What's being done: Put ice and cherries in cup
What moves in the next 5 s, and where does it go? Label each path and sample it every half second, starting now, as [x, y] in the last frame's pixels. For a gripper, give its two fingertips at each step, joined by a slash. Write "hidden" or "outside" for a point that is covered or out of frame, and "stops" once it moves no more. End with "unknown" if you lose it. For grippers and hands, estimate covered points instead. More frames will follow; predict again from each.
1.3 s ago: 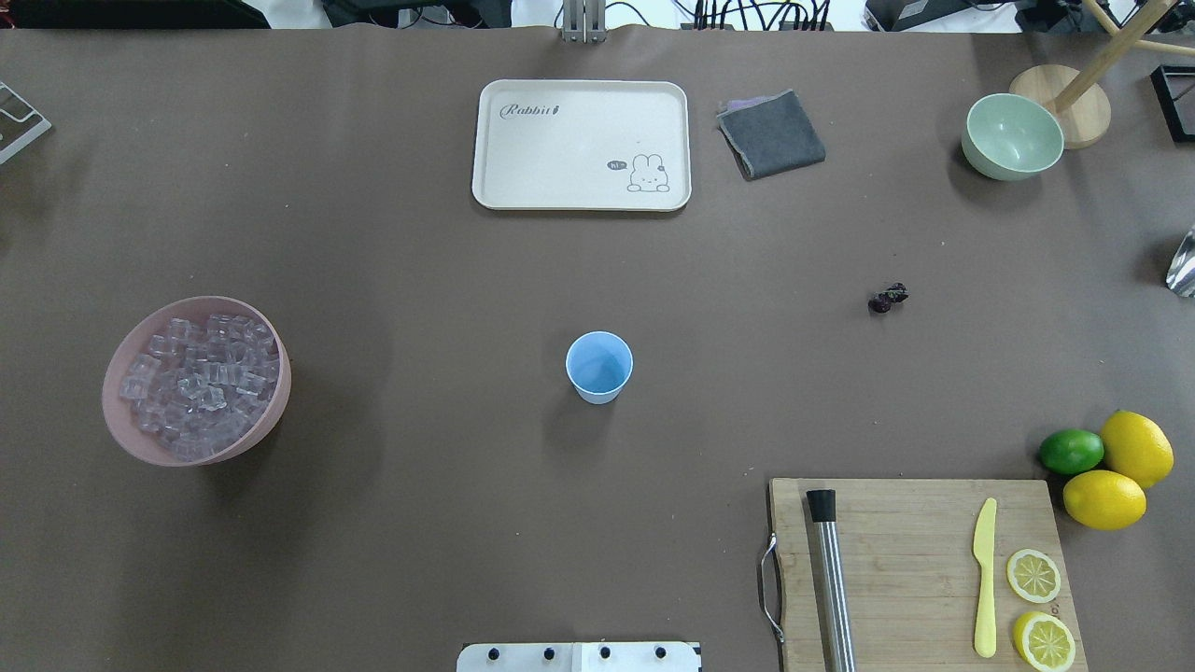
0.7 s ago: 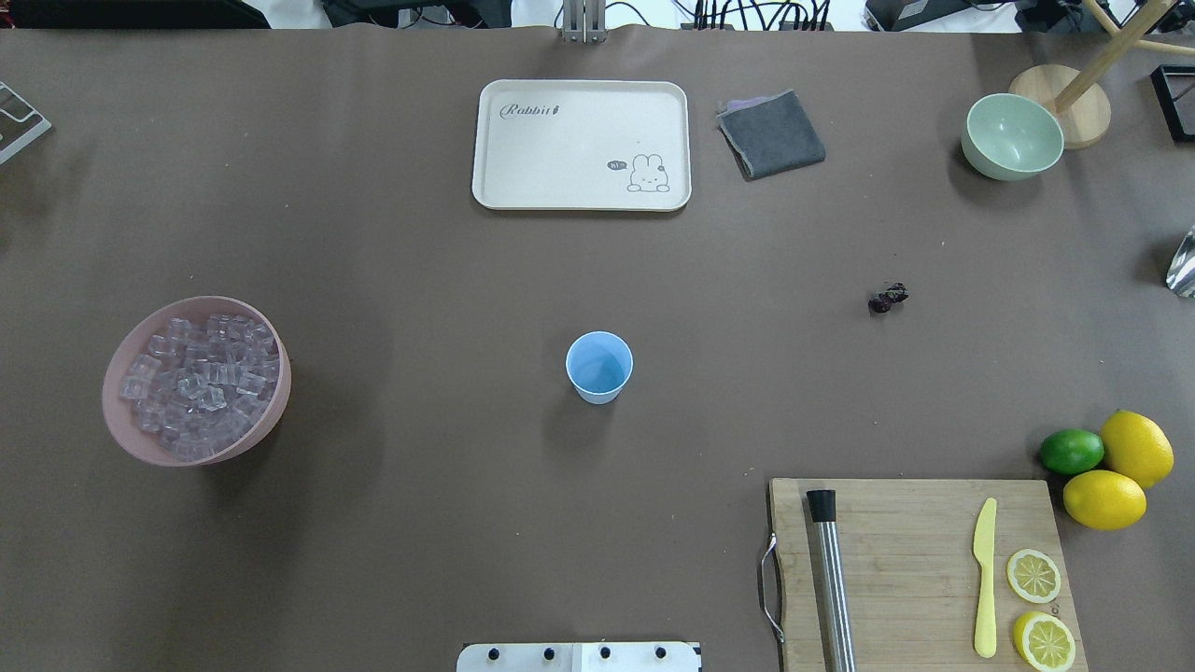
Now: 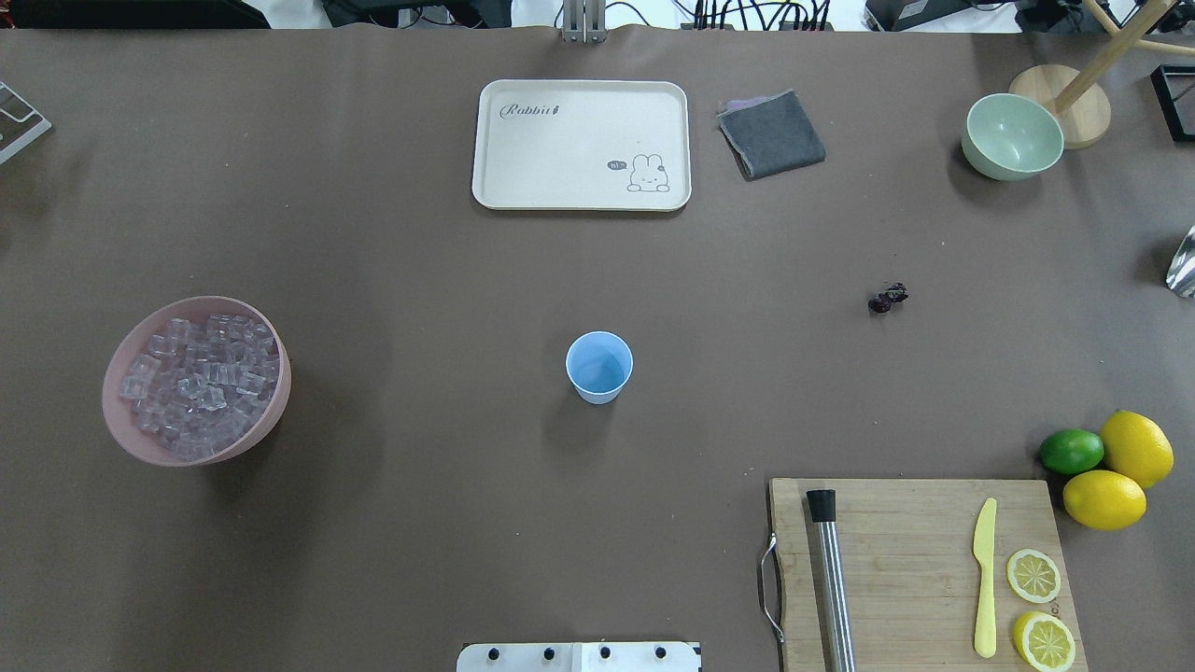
robot's left gripper: outside outside outside outside outside outside outside [53, 321]/[123, 302] [122, 347]/[193, 330] [155, 368]/[225, 350] [169, 381]/[230, 367]

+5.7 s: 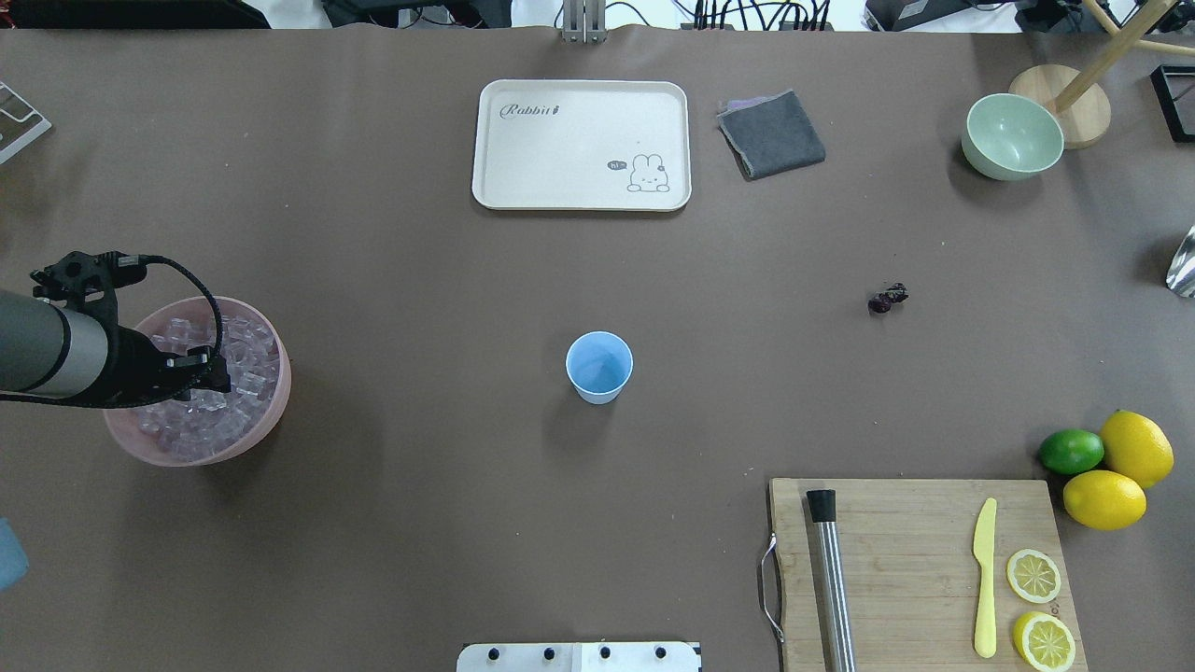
clear ice cube: [213, 398] [213, 398] [213, 398] [213, 398] [213, 398] [232, 388] [321, 354] [487, 330] hidden hidden hidden
robot's left gripper: [189, 392]/[228, 384] [189, 396]/[225, 388] [191, 397]/[224, 390] [193, 401]/[224, 394] [197, 405]/[215, 401] [200, 399]/[219, 394] [310, 357]/[329, 352] [483, 332]/[501, 325] [571, 321]/[589, 315] [594, 305]/[612, 300] [595, 315]/[612, 309]

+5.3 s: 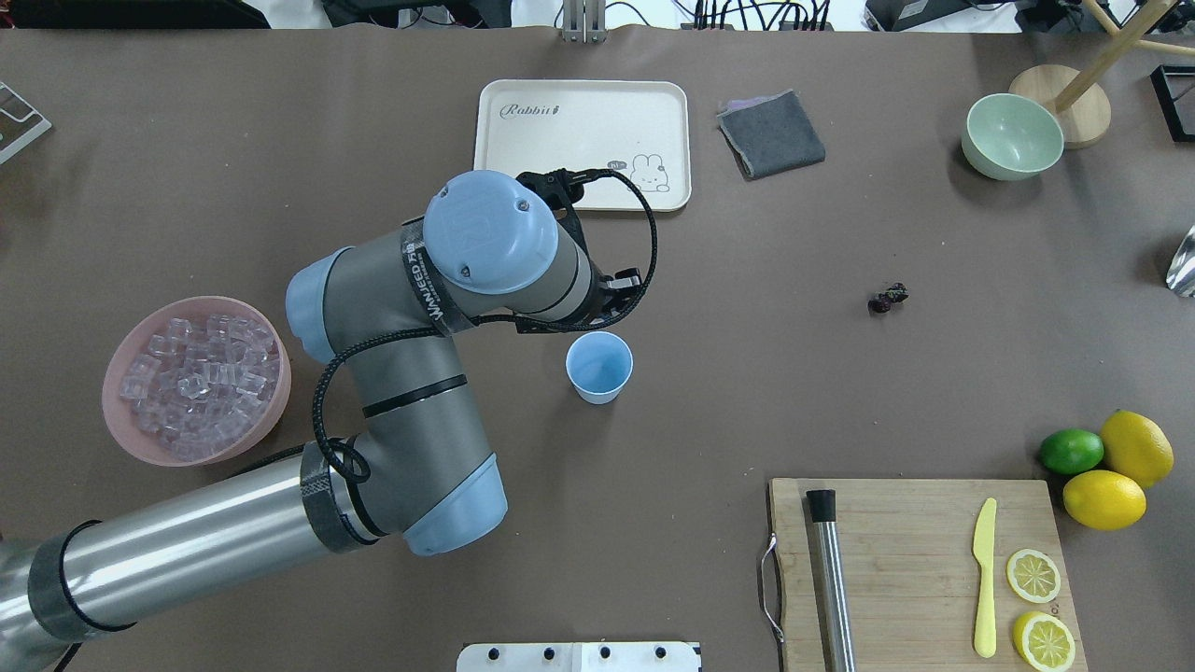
robot's left gripper: [589, 321]/[607, 316] [587, 346]/[609, 340] [563, 355]/[626, 338] [431, 330]/[498, 323] [237, 336]/[305, 343] [136, 377]/[197, 388] [147, 382]/[200, 392] [168, 379]/[210, 387] [168, 381]/[209, 388] [180, 389]/[211, 393] [187, 387]/[209, 389]
robot's right gripper: outside outside outside [1190, 286]/outside [1178, 281]/outside stops

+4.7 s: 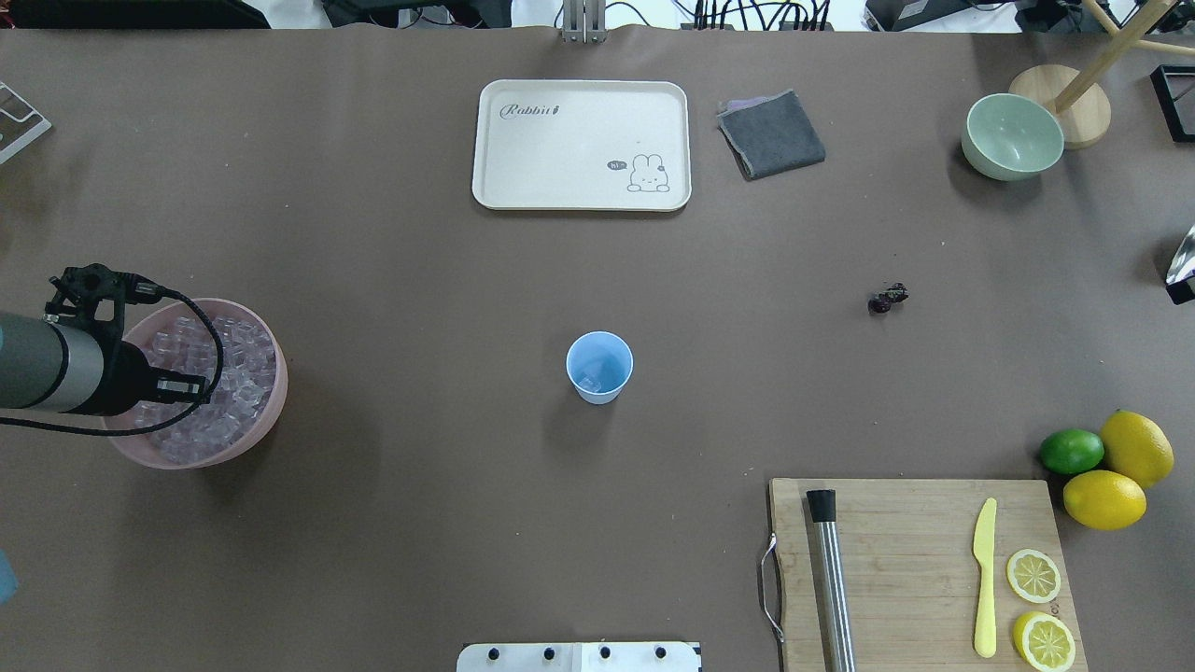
clear ice cube: [204, 392] [209, 387] [282, 357] [460, 328] [581, 350] [614, 366] [603, 370] stops
robot's left gripper: [186, 391]/[208, 393] [189, 381]/[211, 384] [270, 346]/[292, 348] [443, 326]/[466, 324] [552, 356]/[576, 353] [587, 374]/[610, 372] [581, 360]/[604, 358] [578, 354]/[614, 351] [515, 318]/[577, 316] [335, 311]/[396, 325] [213, 345]/[269, 363]
robot's right gripper: [1176, 288]/outside [1177, 290]/outside [1176, 289]/outside [1176, 290]/outside [1178, 291]/outside [1188, 302]/outside stops

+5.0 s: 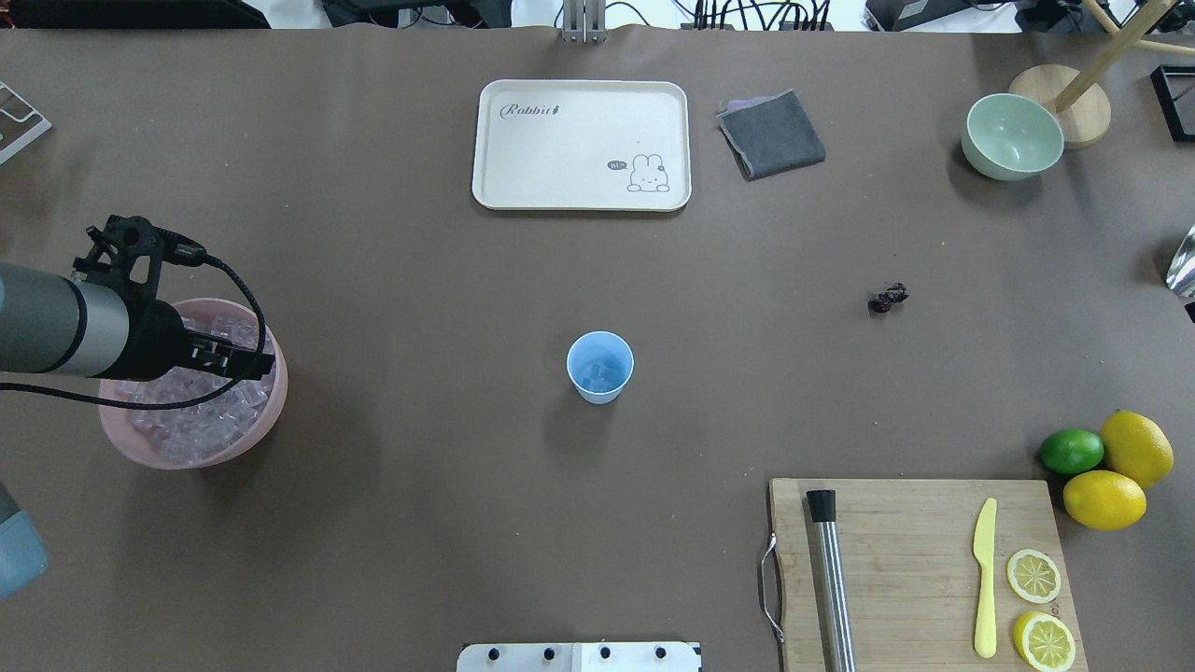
clear ice cube: [248, 385] [248, 385] hidden hidden hidden hidden hidden [249, 379] [317, 356] [474, 349] [614, 364]
robot's left gripper: [213, 345]/[268, 363] [190, 357]/[245, 374] [201, 363]/[256, 376] [215, 376]/[272, 385] [219, 380]/[273, 388] [232, 384]/[266, 388] [242, 385]/[262, 387] [232, 377]/[252, 380] [261, 338]/[281, 339] [452, 339]/[474, 337] [579, 375]/[601, 372]
robot's right gripper: outside outside [1193, 308]/outside [1193, 306]/outside [1193, 306]/outside [1193, 307]/outside [1193, 309]/outside [1193, 308]/outside [1193, 308]/outside [1190, 304]/outside [1140, 293]/[1193, 275]

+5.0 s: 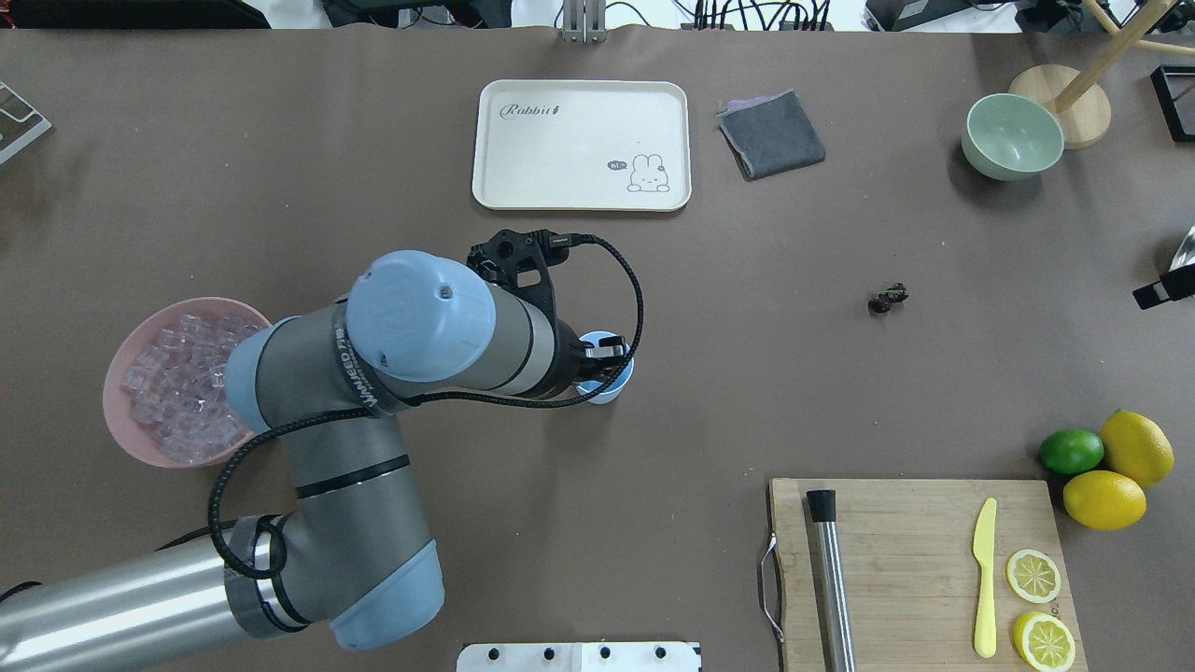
dark cherries: [887, 299] [887, 299] [887, 299] [887, 299] [887, 299] [883, 302] [879, 305] [839, 301] [775, 292] [666, 338] [620, 371]
robot's left gripper: [579, 375]/[602, 372] [597, 380]/[619, 377] [577, 380]/[635, 371] [568, 374]/[642, 364] [566, 371]/[639, 360] [560, 370]/[633, 359] [559, 370]/[632, 359] [549, 366]/[622, 356] [454, 345]/[527, 343] [348, 322]/[418, 328] [327, 316]/[398, 323]
robot's right gripper: [1139, 293]/[1193, 275] [1054, 290]/[1106, 273] [960, 298]/[1016, 283] [904, 305]/[954, 290] [869, 303]/[912, 289] [872, 298]/[905, 286] [882, 295]/[897, 289] [879, 282]/[880, 281] [794, 278]/[795, 277] [666, 329]/[668, 329] [623, 366]/[625, 365]

